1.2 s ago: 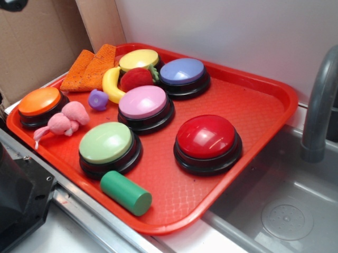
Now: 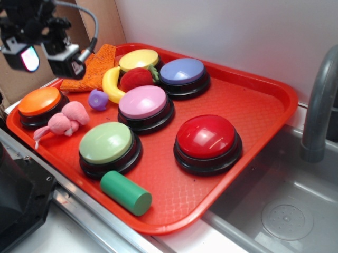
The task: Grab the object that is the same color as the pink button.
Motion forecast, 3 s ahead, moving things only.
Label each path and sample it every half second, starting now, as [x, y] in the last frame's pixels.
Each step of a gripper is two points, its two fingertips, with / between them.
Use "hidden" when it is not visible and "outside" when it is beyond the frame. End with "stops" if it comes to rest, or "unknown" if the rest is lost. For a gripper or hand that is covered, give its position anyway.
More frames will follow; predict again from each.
pink plush bunny: [65, 120] [65, 120] [65, 120] [62, 122] [61, 122] [60, 100] [76, 40]
robot's right gripper: [36, 71]/[72, 76] [45, 95]/[84, 95] [48, 109]/[86, 107] [49, 127]/[86, 123] [51, 133]/[85, 128] [55, 116]/[77, 115] [74, 51]/[94, 52]

